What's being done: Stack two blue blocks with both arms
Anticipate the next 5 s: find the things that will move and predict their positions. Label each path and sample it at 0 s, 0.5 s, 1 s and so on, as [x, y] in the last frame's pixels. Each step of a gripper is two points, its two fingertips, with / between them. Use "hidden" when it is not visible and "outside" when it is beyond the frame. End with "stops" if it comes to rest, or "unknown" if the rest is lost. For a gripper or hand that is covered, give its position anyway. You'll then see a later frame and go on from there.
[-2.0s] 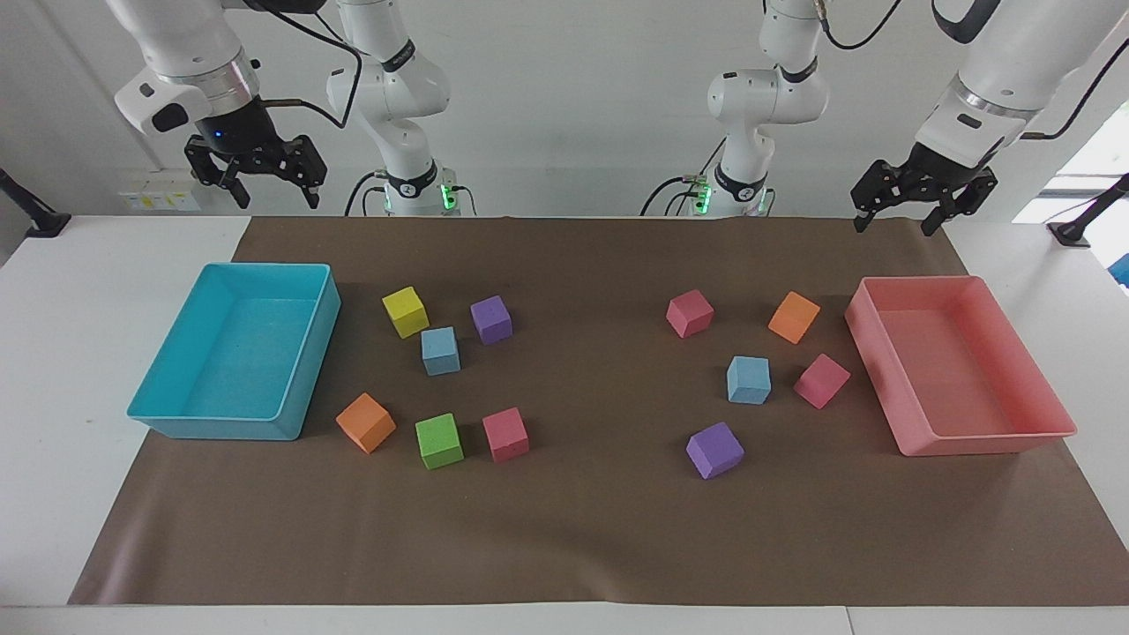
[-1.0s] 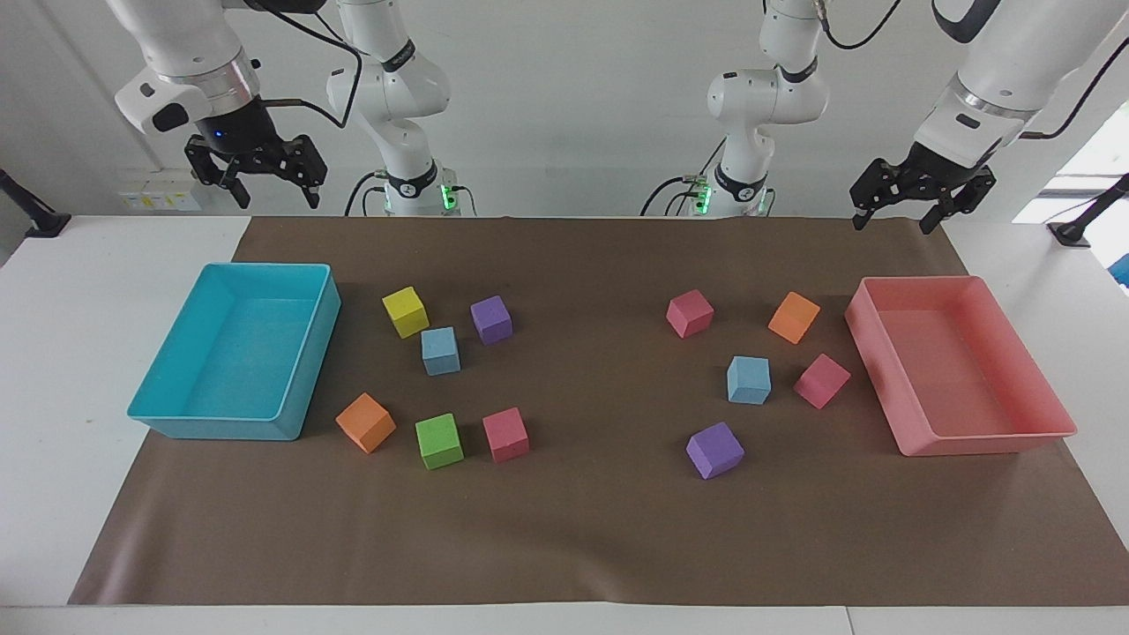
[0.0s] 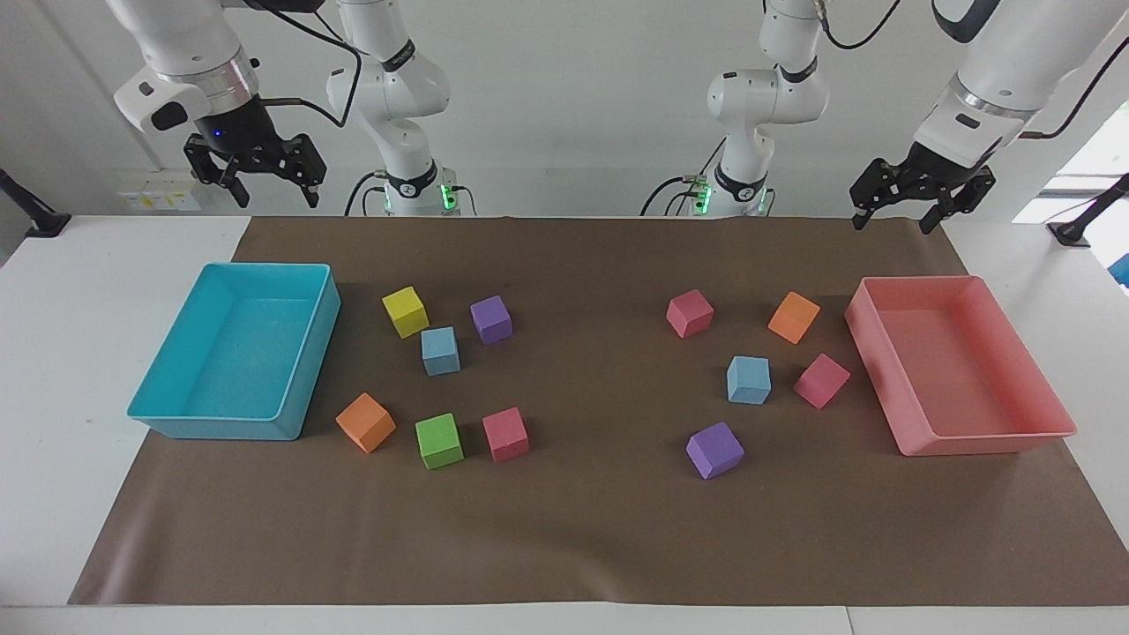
robot's right gripper: [247, 202]/[311, 203] [247, 202]/[311, 203] [245, 202]/[309, 203] [243, 202]/[307, 203] [243, 202]/[307, 203] [242, 202]/[307, 203] [244, 203]/[307, 204] [280, 251]/[342, 249] [357, 320]/[415, 314] [406, 350]/[455, 345] [413, 366]/[460, 362]

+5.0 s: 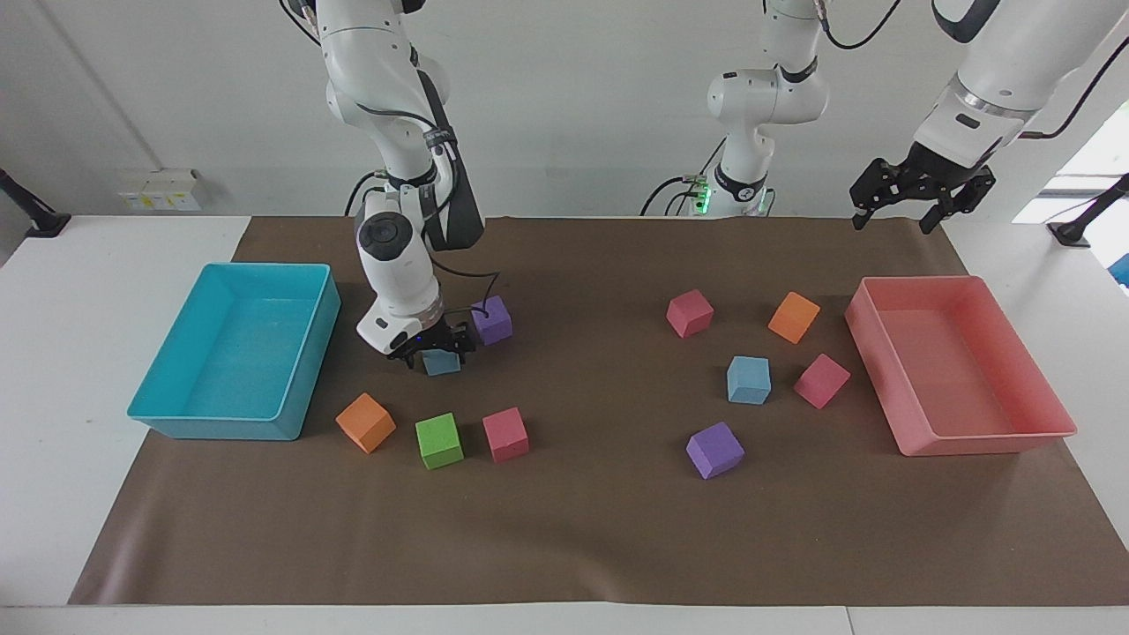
blue block: [439, 351] [439, 351] [437, 353] [430, 345] [420, 323] [458, 325] [537, 348] [583, 361] [599, 363] stops
robot's right gripper: [413, 365]/[460, 361] [415, 367]/[462, 363] [424, 371]/[453, 369] [419, 367]/[449, 364] [403, 330]/[435, 328] [442, 341]/[475, 339] [518, 363]/[550, 365] [572, 378]/[602, 381] [582, 382]/[611, 385] [587, 381]/[615, 379] [588, 378]/[617, 377]

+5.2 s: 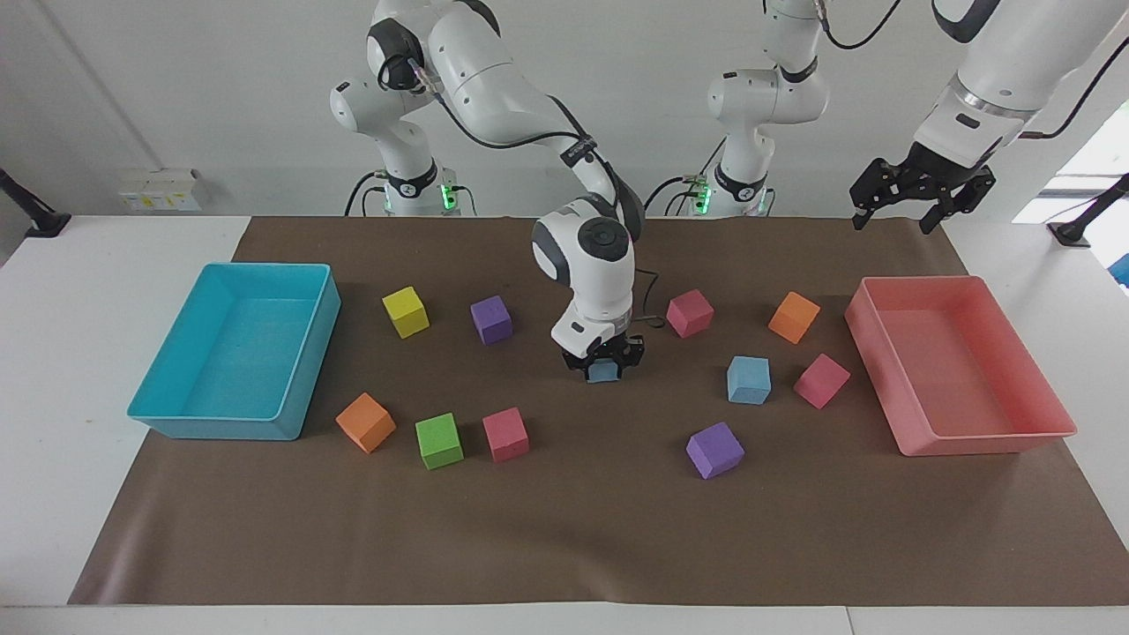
robot's left gripper: [861, 225]/[925, 228] [861, 225]/[925, 228] [859, 225]/[923, 227] [856, 226]/[920, 230] [856, 229]/[921, 233] [840, 252]/[905, 257] [796, 291]/[856, 298] [758, 324]/[815, 334] [747, 354]/[800, 363] [730, 364]/[780, 374] [728, 371]/[777, 380]
robot's right gripper: [587, 378]/[616, 377] [584, 378]/[618, 376] [566, 366]/[616, 365] [537, 332]/[590, 332] [502, 339]/[552, 324] [512, 352]/[533, 340] [537, 371]/[538, 370] [544, 384]/[544, 384] [567, 380]/[568, 380] stops

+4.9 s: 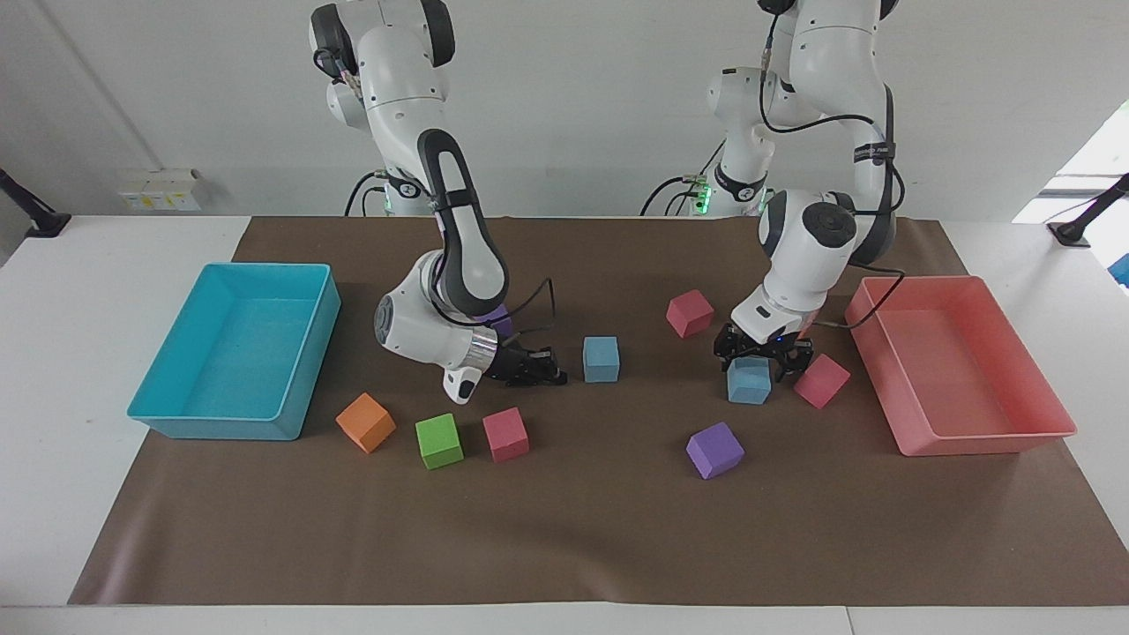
blue block: [748, 379] [748, 379] [748, 379] [749, 380] [752, 380] [742, 368] [710, 346] [649, 328] [618, 329] [607, 335] [602, 340]
robot's left gripper: [728, 369]/[777, 378] [727, 374]/[775, 383] [727, 375]/[774, 384] [733, 379]/[767, 385] [735, 380]/[765, 385] [738, 367]/[768, 371] [699, 344]/[729, 347] [630, 328]/[660, 329] [595, 332]/[624, 331] [590, 337]/[619, 336] [584, 342]/[612, 341]

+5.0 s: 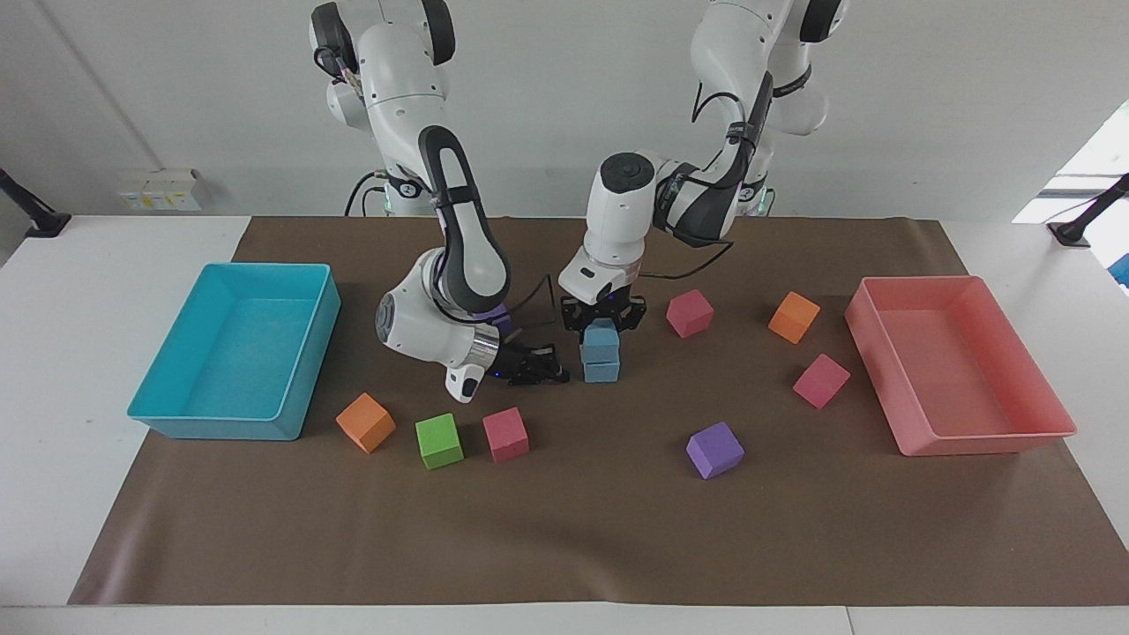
robot's left gripper: [583, 342]/[612, 341] [586, 343]/[614, 342] [587, 343]/[615, 342] [587, 343]/[615, 342] [585, 343]/[617, 342] [579, 341]/[625, 340] [577, 342]/[625, 340] [586, 324]/[636, 324] [683, 308]/[738, 308] [814, 306]/[874, 307] [886, 272]/[951, 274]
robot's right gripper: [566, 379]/[566, 379] [566, 379]/[566, 379] [566, 379]/[566, 379] [566, 379]/[566, 379] [566, 379]/[566, 379] [566, 379]/[566, 379] [563, 379]/[563, 379] [535, 380]/[543, 376] [452, 373]/[494, 357] [365, 359]/[418, 347] [273, 326]/[331, 321]

